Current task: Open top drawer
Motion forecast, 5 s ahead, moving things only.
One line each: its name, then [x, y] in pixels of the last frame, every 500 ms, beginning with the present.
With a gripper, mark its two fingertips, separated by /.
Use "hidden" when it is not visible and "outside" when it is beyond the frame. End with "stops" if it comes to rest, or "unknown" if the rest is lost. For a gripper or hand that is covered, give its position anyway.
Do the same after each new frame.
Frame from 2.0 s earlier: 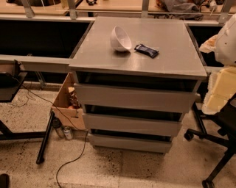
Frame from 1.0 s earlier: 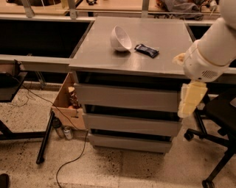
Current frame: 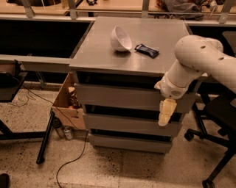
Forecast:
gray top drawer: [135, 93] [135, 93] [135, 93] [135, 93] [135, 93] [135, 93] [135, 93] [135, 94] [135, 97] [135, 99] [135, 100]
robot gripper with yellow fingers: [155, 87]/[162, 124] [154, 90]/[157, 124] [155, 90]/[153, 120] [155, 90]/[149, 116] [152, 90]/[147, 116] [151, 91]/[148, 117] [151, 91]/[150, 117] [154, 93]/[155, 120] [160, 96]/[166, 125] [165, 99]/[176, 130] [166, 102]/[180, 133]

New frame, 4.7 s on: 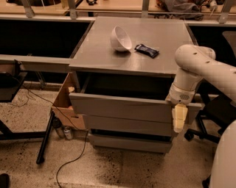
gray top drawer: [135, 99] [135, 101] [134, 102] [134, 105] [134, 108] [133, 113] [133, 116] [133, 119] [133, 122] stops
robot gripper with yellow fingers: [166, 100]/[178, 131] [166, 102]/[181, 133] [168, 106]/[187, 138] [169, 111]/[192, 143] [172, 115]/[198, 147] [177, 124]/[208, 158] [180, 131]/[216, 170] [183, 137]/[224, 178] [186, 144]/[231, 185] stops

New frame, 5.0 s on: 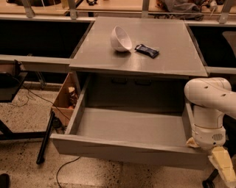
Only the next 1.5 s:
robot gripper with yellow fingers: [186, 145]/[232, 187] [186, 136]/[231, 182] [186, 126]/[230, 177] [185, 120]/[229, 174]

